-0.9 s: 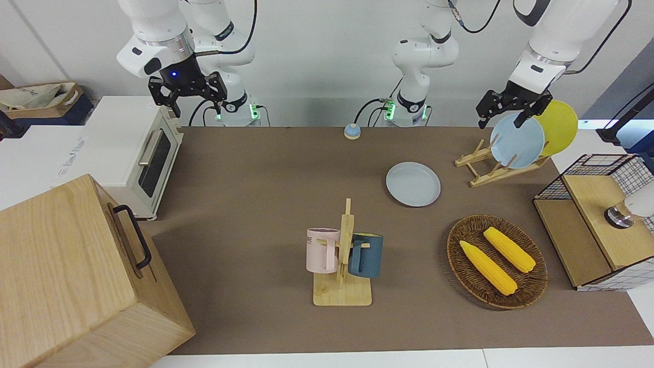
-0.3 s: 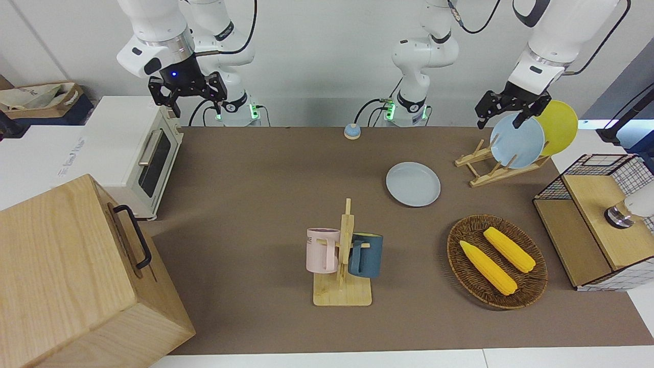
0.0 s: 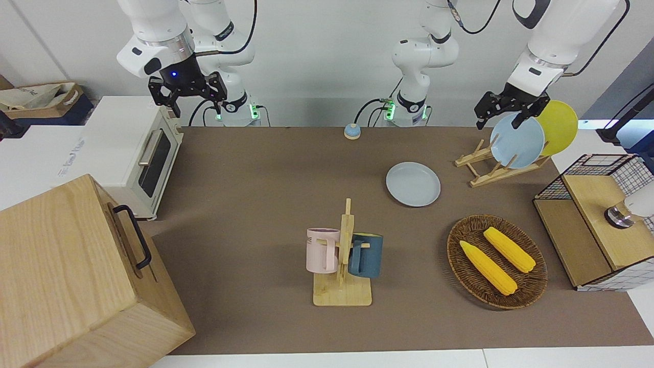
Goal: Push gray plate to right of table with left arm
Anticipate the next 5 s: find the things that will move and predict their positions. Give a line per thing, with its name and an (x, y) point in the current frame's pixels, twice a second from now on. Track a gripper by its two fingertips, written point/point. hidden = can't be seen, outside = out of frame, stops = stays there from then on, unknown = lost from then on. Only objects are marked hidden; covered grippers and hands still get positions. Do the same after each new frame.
gray plate: (413, 184) (413, 184) (413, 184) (413, 184) (413, 184) (413, 184) (413, 184) (410, 183) (377, 183) (341, 184) (309, 185)
robot's left gripper: (480, 127)/(513, 126) (475, 135)/(505, 134) (457, 155)/(485, 154) (438, 168)/(462, 167) (429, 173)/(452, 172) (424, 177)/(447, 176) (430, 180)/(439, 179) (434, 180)/(435, 180) (406, 181)/(407, 181) (355, 183)/(356, 183) (323, 183)/(324, 183)

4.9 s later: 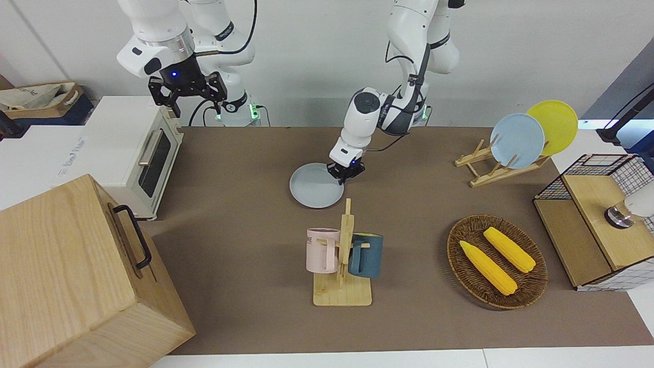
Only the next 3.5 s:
gray plate: (317, 185) (288, 185) stops
robot's left gripper: (329, 183)/(330, 183) (311, 183)/(312, 183) (308, 184)/(309, 184) (300, 186)/(319, 185) (327, 186)/(352, 185) (370, 179)/(396, 178) (419, 162)/(447, 162) (450, 151)/(481, 151)

